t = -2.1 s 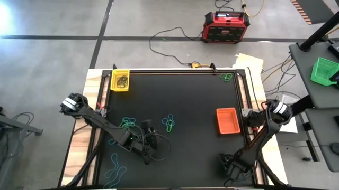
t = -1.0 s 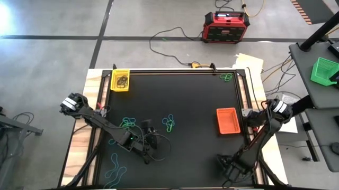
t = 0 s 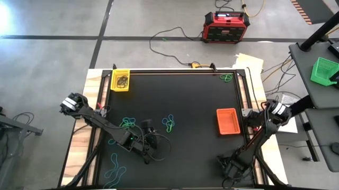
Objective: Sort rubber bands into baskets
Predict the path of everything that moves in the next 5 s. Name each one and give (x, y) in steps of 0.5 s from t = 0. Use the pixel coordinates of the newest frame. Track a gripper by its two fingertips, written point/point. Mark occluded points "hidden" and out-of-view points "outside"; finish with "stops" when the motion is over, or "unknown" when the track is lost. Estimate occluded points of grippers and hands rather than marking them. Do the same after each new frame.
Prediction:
left gripper: (157, 132)/(155, 149) (157, 132)/(155, 149) (157, 132)/(154, 149) (156, 132)/(154, 149) (153, 137)/(150, 153) (157, 139)/(154, 155) (170, 139)/(167, 154) (183, 137)/(180, 150) (189, 130)/(186, 142) (186, 129)/(185, 137) (185, 132)/(184, 134)
right gripper: (230, 168)/(231, 170) (227, 166)/(228, 168) (220, 161)/(221, 163) (205, 151)/(205, 153) (191, 134)/(191, 136) (188, 127)/(188, 134) (200, 130)/(198, 140) (213, 133)/(209, 146) stops

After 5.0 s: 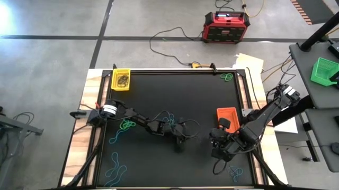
black rubber band: (186, 132) (186, 123) hidden hidden hidden hidden hidden hidden (122, 80) stops
left gripper: (185, 132)/(184, 134) (182, 123)/(182, 126) (141, 98)/(142, 100) (125, 84)/(126, 85) (122, 81)/(124, 81) (120, 81)/(125, 81) (120, 81)/(127, 83) (126, 85)/(133, 91) (133, 89)/(139, 99) (142, 106)/(146, 118) (153, 132)/(152, 143)
right gripper: (215, 134)/(211, 147) (214, 133)/(210, 146) (210, 132)/(206, 145) (207, 127)/(204, 139) (206, 126)/(203, 139) (205, 126)/(203, 139) (202, 126)/(201, 139) (195, 126)/(194, 138) (187, 125)/(186, 138) (197, 138)/(198, 150) (220, 160)/(223, 172)

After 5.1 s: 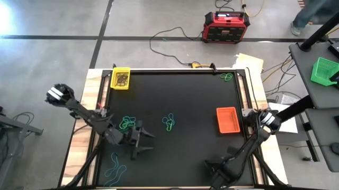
blue rubber band: hidden (235, 174) (235, 174) (235, 174) hidden hidden hidden (168, 151) (171, 151) stops
left gripper: (155, 137)/(154, 148) (162, 143)/(161, 155) (162, 143)/(161, 155) (162, 143)/(161, 154) (160, 142)/(159, 154) (154, 141)/(153, 155) (156, 140)/(154, 154) (156, 140)/(155, 153) (155, 140)/(156, 153) (164, 139)/(164, 150) (172, 137)/(172, 148)
right gripper: (225, 165)/(228, 176) (229, 167)/(233, 175) (230, 170)/(231, 173) (226, 168)/(227, 170) (204, 158)/(205, 160) (182, 149)/(183, 151) (178, 148)/(178, 150) (176, 144)/(176, 146) (178, 137)/(178, 139) (180, 136)/(180, 141) (182, 135)/(183, 143)

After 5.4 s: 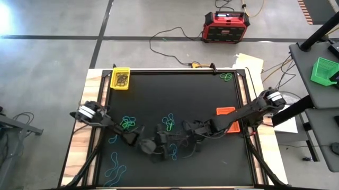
black rubber band: (179, 141) hidden hidden hidden hidden hidden hidden (121, 81) (121, 81) hidden (121, 81)
left gripper: (179, 135)/(178, 146) (179, 138)/(177, 145) (177, 140)/(177, 142) (166, 127)/(166, 128) (133, 94)/(135, 96) (121, 80)/(123, 80) (120, 81)/(123, 82) (118, 81)/(126, 82) (120, 80)/(129, 84) (134, 95)/(140, 105) (155, 128)/(157, 136)
right gripper: (183, 134)/(184, 145) (199, 146)/(199, 157) (200, 147)/(200, 158) (199, 147)/(199, 159) (195, 149)/(197, 160) (195, 148)/(197, 160) (191, 141)/(193, 153) (189, 137)/(191, 148) (186, 135)/(188, 147) (180, 138)/(183, 149) (175, 145)/(178, 154)

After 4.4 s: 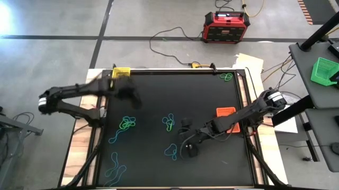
blue rubber band: (171, 151) (171, 151) (171, 151) hidden hidden hidden hidden hidden hidden hidden (228, 127)
left gripper: (129, 89)/(137, 99) (151, 122)/(153, 130) (160, 133)/(161, 141) (160, 130)/(161, 137) (159, 127)/(161, 134) (159, 126)/(161, 133) (160, 126)/(161, 133) (161, 128)/(162, 136) (160, 132)/(162, 140) (151, 140)/(153, 148) (145, 145)/(147, 152)
right gripper: (181, 137)/(184, 148) (176, 144)/(179, 153) (174, 148)/(176, 153) (180, 144)/(181, 146) (196, 134)/(196, 136) (214, 126)/(214, 128) (227, 123)/(227, 125) (228, 124)/(228, 127) (223, 121)/(223, 129) (205, 120)/(205, 129) (186, 118)/(186, 127)

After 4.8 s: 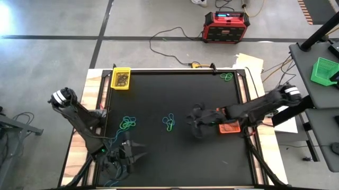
blue rubber band: (168, 120) (168, 120) (168, 121) (168, 121) (169, 121) (174, 121) (187, 120) (208, 120) (225, 120) hidden hidden
left gripper: (146, 145)/(148, 153) (145, 144)/(147, 150) (144, 144)/(146, 150) (144, 142)/(147, 149) (144, 140)/(148, 147) (144, 137)/(147, 143) (144, 133)/(148, 138) (145, 128)/(149, 134) (144, 124)/(148, 130) (144, 121)/(148, 126) (146, 124)/(150, 132)
right gripper: (194, 119)/(194, 128) (174, 116)/(175, 125) (174, 120)/(175, 124) (174, 121)/(174, 123) (175, 120)/(175, 122) (180, 117)/(180, 118) (194, 115)/(194, 117) (212, 116)/(212, 117) (225, 118)/(226, 120) (226, 119)/(227, 123) (225, 118)/(227, 125)

